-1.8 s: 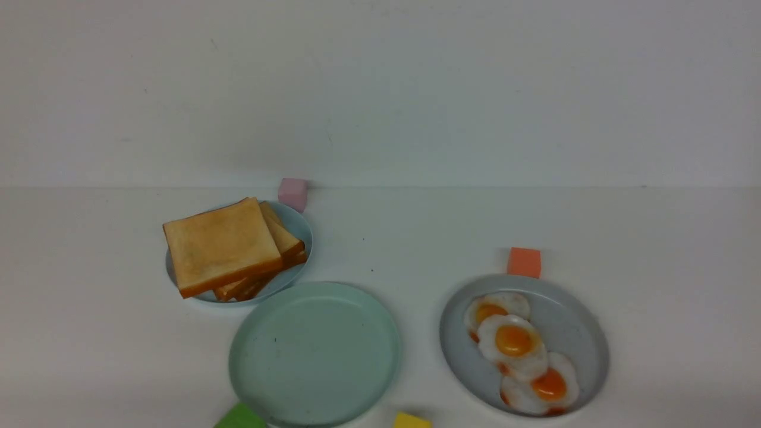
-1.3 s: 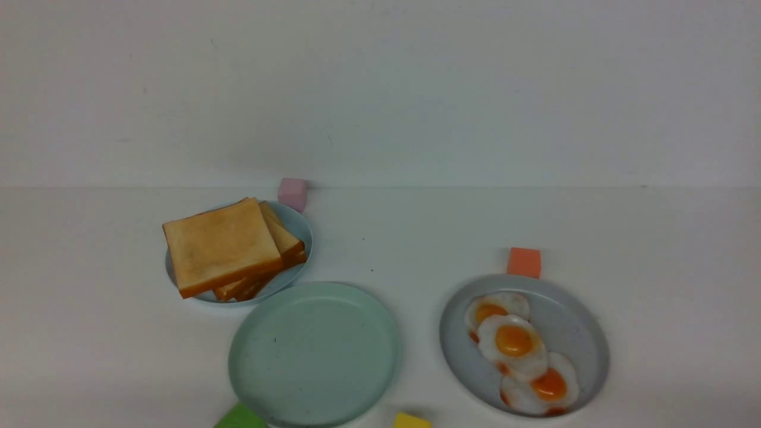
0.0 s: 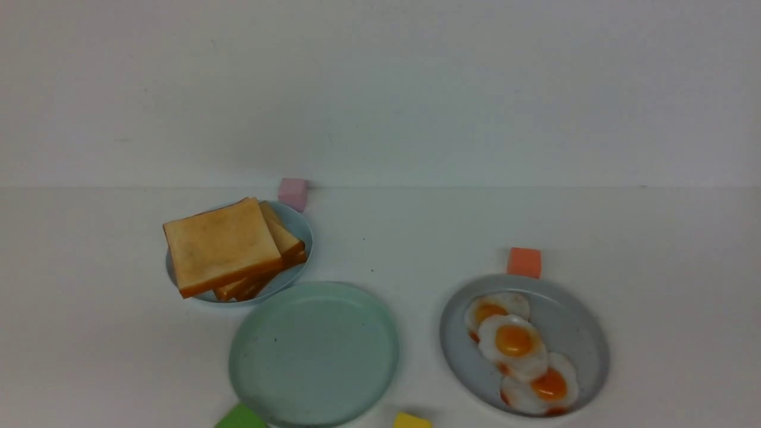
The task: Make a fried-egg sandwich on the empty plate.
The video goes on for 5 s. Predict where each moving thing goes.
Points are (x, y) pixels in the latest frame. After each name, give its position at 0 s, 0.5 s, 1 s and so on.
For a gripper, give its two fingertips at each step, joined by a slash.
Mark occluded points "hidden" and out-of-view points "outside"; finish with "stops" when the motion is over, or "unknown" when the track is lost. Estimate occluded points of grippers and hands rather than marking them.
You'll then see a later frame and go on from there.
slice of toast: (221, 246) (221, 246) (221, 246) (221, 246) (223, 246) (224, 246) (226, 240) (250, 253) (303, 323) (311, 337) (309, 342)
robot's left gripper: outside outside (3, 192)/(31, 173) (133, 250)/(155, 236) (166, 270)/(193, 243) (180, 275)/(206, 246) (192, 260)/(197, 255) (233, 234)/(237, 231) (257, 321)/(262, 319) (276, 335)/(281, 332) (262, 344)/(284, 332)
robot's right gripper: outside outside (721, 261)/(749, 266) (650, 344)/(675, 344) (650, 344)/(675, 343) (648, 339)/(673, 338) (649, 340)/(673, 340) (649, 342)/(673, 342) (650, 345)/(674, 344) (650, 345)/(674, 344) (651, 352)/(675, 351)

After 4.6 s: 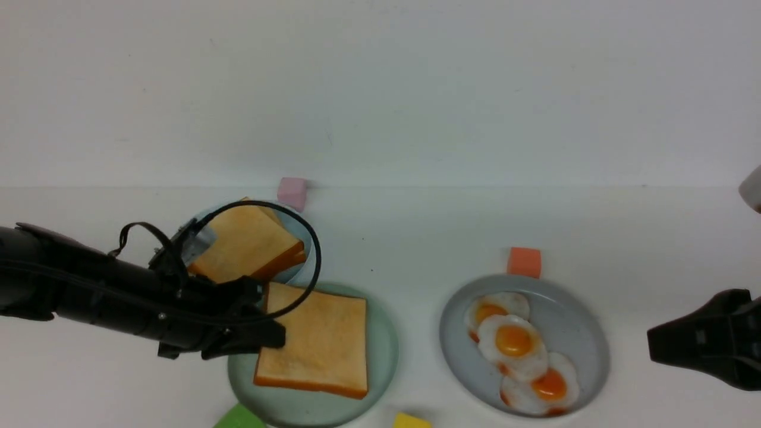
slice of toast: (313, 340) (308, 345) (310, 351) stops
fried egg: (512, 347) (512, 347) (512, 347) (512, 347) (512, 347) (512, 347) (509, 346) (509, 346) (504, 346) (466, 297) (378, 317)
robot's left gripper: (278, 341)/(283, 338) (256, 343)/(285, 328) (195, 296)/(234, 289) (289, 313)/(289, 313) (335, 355)/(335, 355) (332, 370)/(332, 370) (331, 375)/(331, 375) (331, 374)/(331, 375) (330, 374)/(332, 375) (290, 373)/(292, 375) (175, 417)/(178, 419)
robot's right gripper: (650, 345)/(674, 344) (651, 353)/(675, 352) (637, 298)/(663, 298) (565, 302)/(590, 302) (543, 319)/(565, 322) (521, 345)/(541, 348) (531, 313)/(550, 317) (524, 333)/(541, 336) (522, 341)/(531, 344) (509, 293)/(513, 294) (333, 307)/(338, 306)

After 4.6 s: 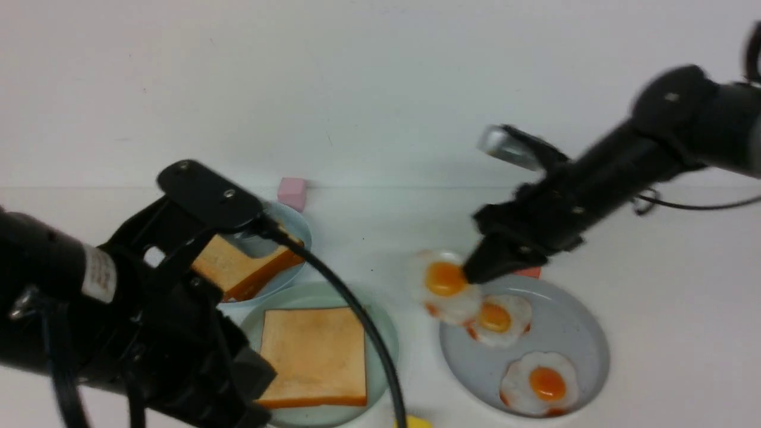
fried egg: (445, 287) (353, 328) (304, 350) (304, 352) (304, 352) (304, 352) (304, 352) (304, 352) (304, 352) hidden hidden
slice of toast: (237, 247) (237, 247) (237, 247) (237, 247) (237, 247) (237, 247) (237, 247) (237, 247) (240, 246) (282, 313) (306, 345)
robot's left gripper: (265, 378)/(267, 380) outside outside (217, 371)/(221, 372) (163, 273)/(167, 270) (156, 253)/(180, 230) (169, 252)/(193, 233) (180, 247)/(193, 237) (159, 205)/(162, 203) (261, 285)/(263, 285) (269, 304)/(272, 303)
robot's right gripper: (467, 279)/(471, 280) (321, 321)/(326, 320) (321, 333)/(338, 329) (385, 205)/(425, 192) (503, 257)/(547, 232) (513, 335)/(552, 303) (508, 337)/(547, 305) (508, 338)/(546, 305) (513, 353)/(550, 319) stops

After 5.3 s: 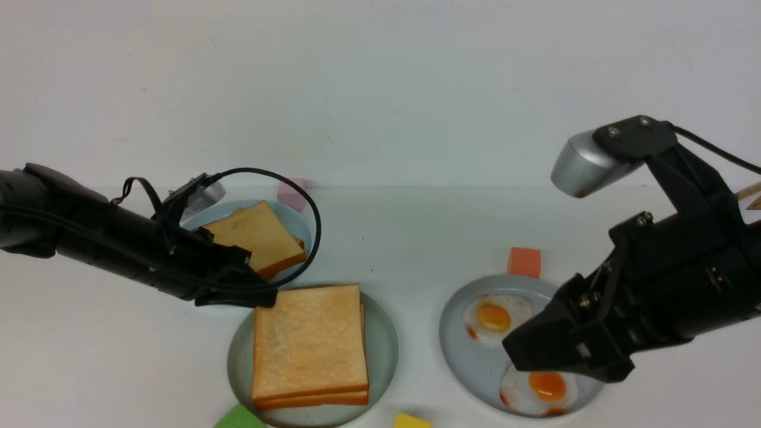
robot's left gripper: (270, 300)/(273, 299) (265, 300)/(274, 298) (254, 294)/(275, 288) (215, 207)/(232, 203) (231, 278)/(231, 278) outside outside outside outside outside outside
robot's right gripper: (512, 354)/(549, 320) (512, 354)/(549, 320) (511, 354)/(548, 320) (578, 310)/(582, 307) (660, 322)/(660, 322) outside outside stops

